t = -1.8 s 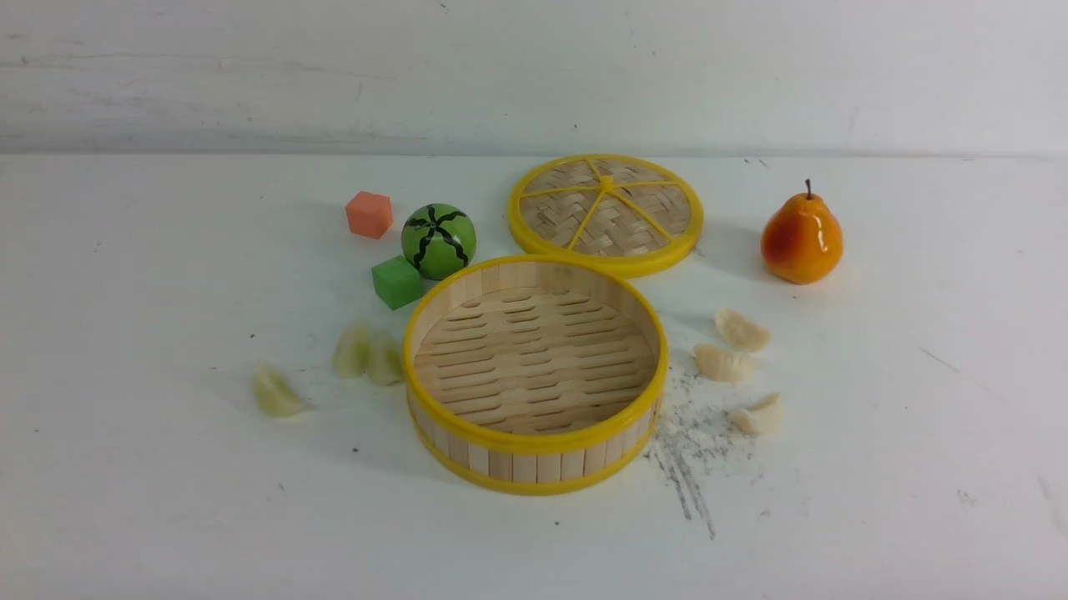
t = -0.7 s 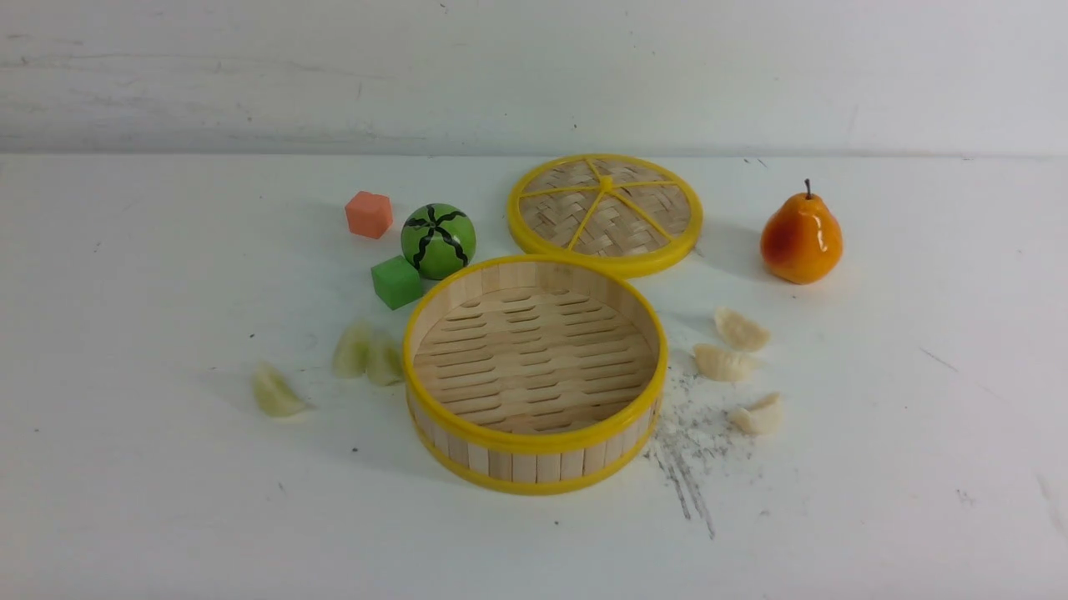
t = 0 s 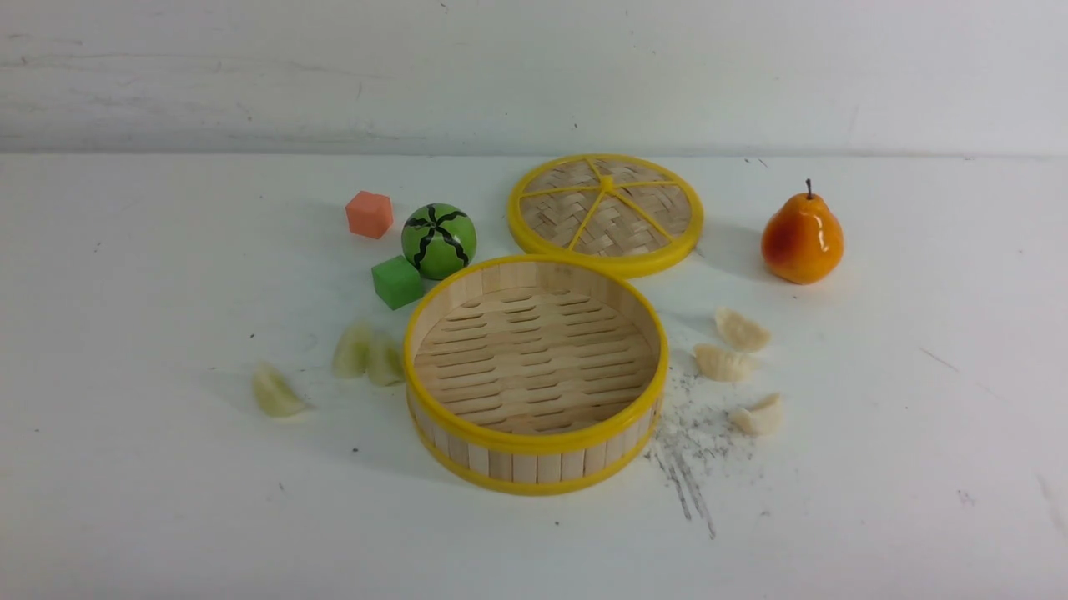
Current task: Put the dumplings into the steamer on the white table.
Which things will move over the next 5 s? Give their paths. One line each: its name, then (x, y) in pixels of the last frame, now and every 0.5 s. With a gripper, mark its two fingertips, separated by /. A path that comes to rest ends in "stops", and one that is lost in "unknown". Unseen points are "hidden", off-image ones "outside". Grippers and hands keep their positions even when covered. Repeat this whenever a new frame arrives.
pale green dumpling: (277, 393) (277, 393) (277, 393) (277, 393) (277, 393) (277, 393) (292, 341) (479, 267) (489, 340) stops
robot's left gripper: outside outside outside (112, 316)/(112, 316) (236, 380)/(256, 372) (251, 384)/(286, 371) (275, 359)/(298, 354) (465, 235)/(489, 236) (493, 321)/(513, 326) (420, 206)/(468, 215) (310, 330)/(343, 332)

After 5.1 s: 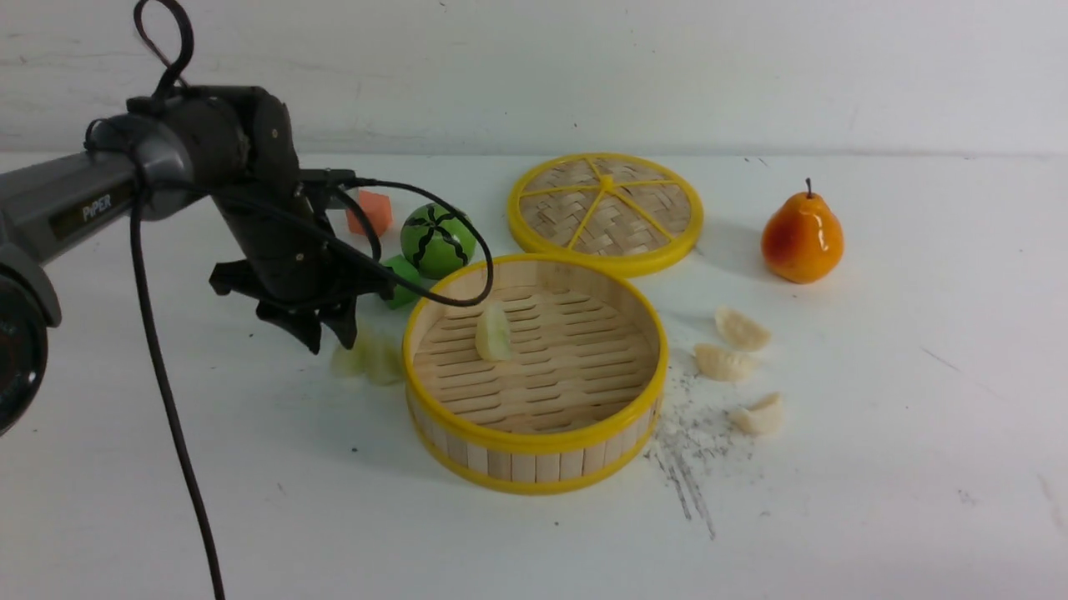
pale green dumpling: (352, 350) (343, 322) (426, 297) (519, 303) (521, 316) (513, 312) (506, 307) (506, 307) hidden hidden hidden
pale green dumpling: (385, 360) (385, 360) (385, 360) (385, 360) (385, 360) (385, 360) (385, 360) (360, 355) (422, 370) (484, 385) (481, 377)
robot's left gripper: (321, 336)/(352, 337) (343, 354)/(369, 354) (384, 264)/(412, 261) (554, 303)/(560, 302) (523, 280)/(559, 276) (333, 301)/(371, 294) (367, 364)/(407, 355) (358, 351)/(384, 349) (472, 313)/(492, 329) (505, 367)/(517, 388) (496, 351)/(511, 380)

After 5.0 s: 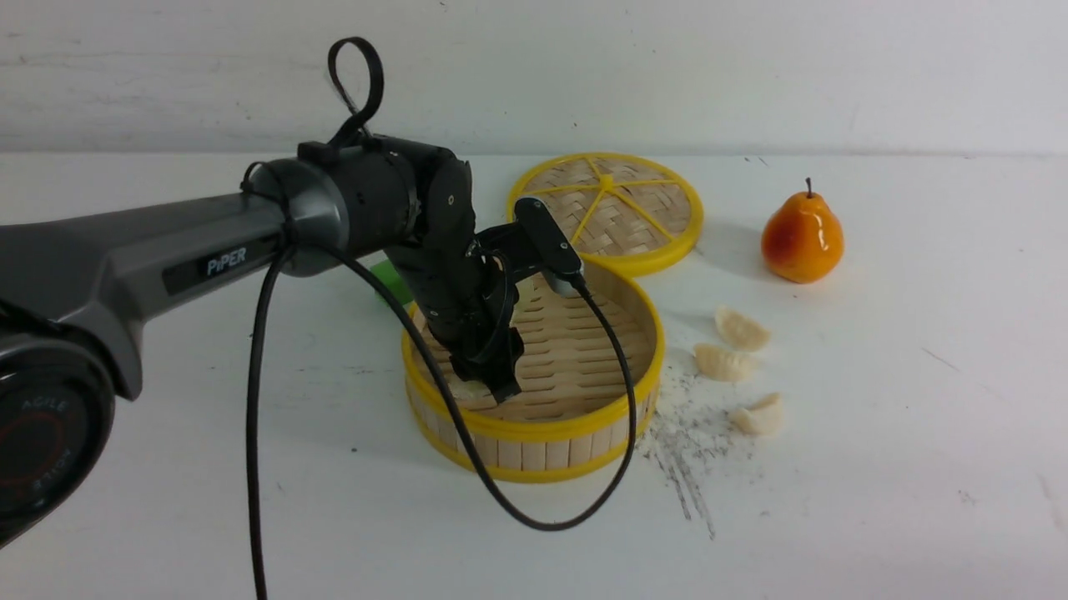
white dumpling: (741, 330) (741, 330) (741, 330) (741, 330) (738, 330) (719, 230) (594, 288) (567, 310) stops
white dumpling: (723, 362) (723, 362) (723, 362) (723, 362) (723, 362) (723, 362) (723, 362) (723, 362) (723, 362) (723, 317) (723, 262)
robot's left gripper: (496, 351)/(511, 380) (458, 190)/(476, 208) (232, 202)/(232, 202) (96, 555)/(96, 555) outside (134, 570)/(134, 570) (142, 569)/(142, 569) (146, 576)/(146, 576) (147, 576)/(147, 576) (152, 577)/(152, 577) (157, 596)/(157, 596)
robot's right gripper: outside outside (1010, 514)/(1053, 505) (794, 340)/(859, 327) (718, 329)/(758, 320) (731, 252)/(752, 242) (547, 301)/(560, 281) (560, 321)/(581, 288) (747, 222)/(779, 184) (721, 366)/(745, 331) (733, 353)/(742, 336)

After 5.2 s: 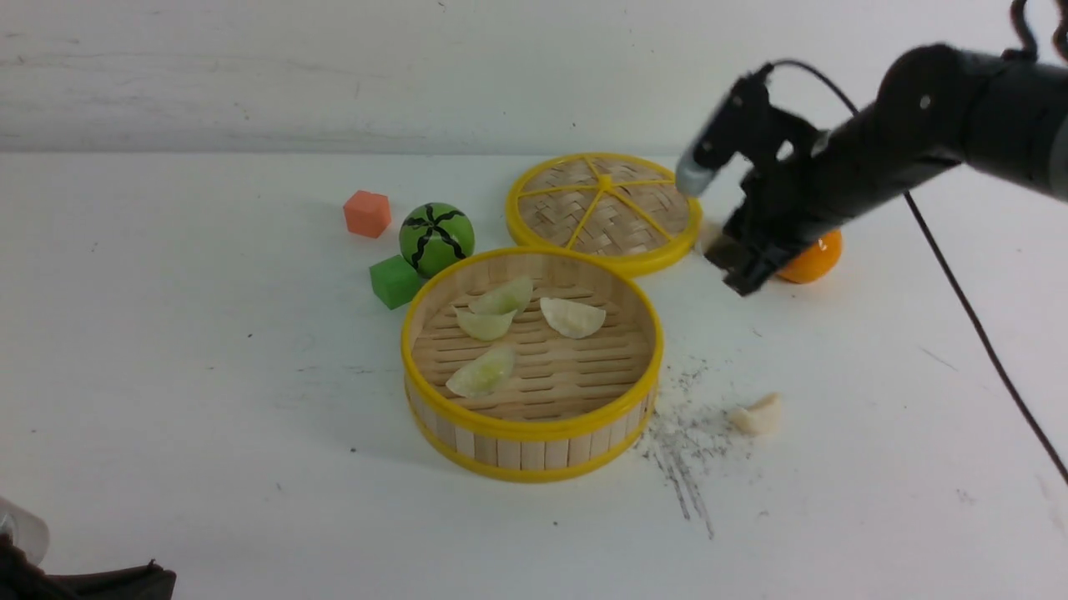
white dumpling: (723, 243) (561, 313) (562, 340) stops
white dumpling: (758, 415) (758, 415) (758, 415) (758, 415) (754, 413) (740, 382) (673, 334) (541, 360) (574, 379) stops
robot's right gripper: (716, 267)/(726, 249) (547, 336)/(556, 317) (550, 353)/(567, 311) (731, 346)/(748, 309) (744, 420)/(754, 391) (738, 433)/(748, 407) (648, 270)/(663, 247) (530, 387)/(540, 365) (553, 398)/(569, 366) (575, 191)/(587, 154) (723, 89)/(723, 89)

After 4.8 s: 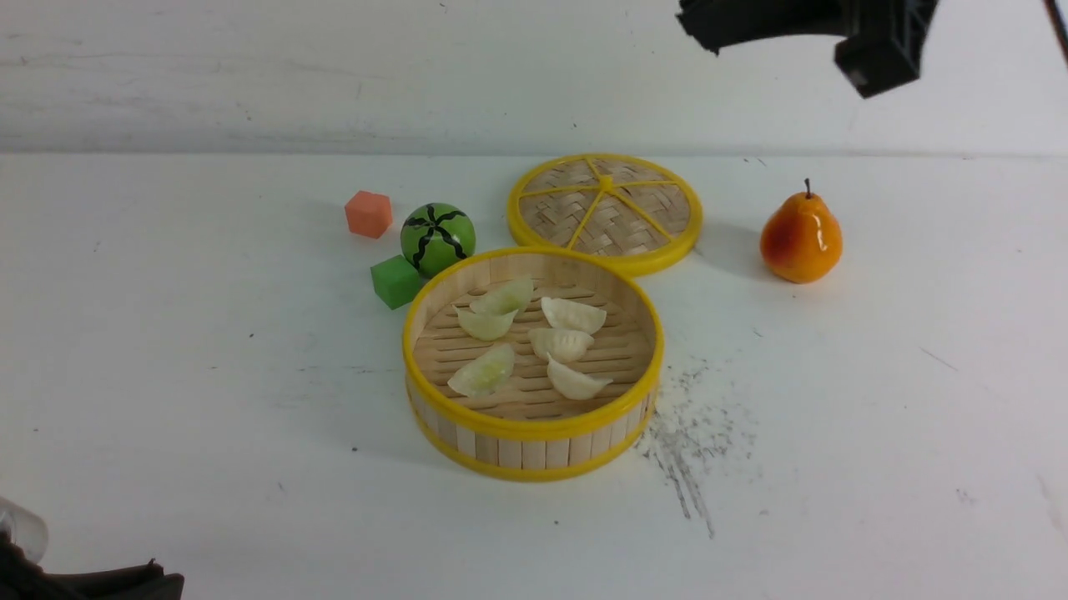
robot's left gripper: (157, 583)/(171, 590) (157, 583)/(173, 591) (156, 583)/(175, 593) (156, 583)/(175, 593) (155, 584)/(176, 594) (155, 584)/(176, 594) (154, 584)/(176, 595) outside outside stops
robot's right gripper: (700, 16)/(700, 14) (953, 419)/(954, 418) (1057, 452)/(1060, 451) (1052, 559)/(1055, 558) outside outside outside stops

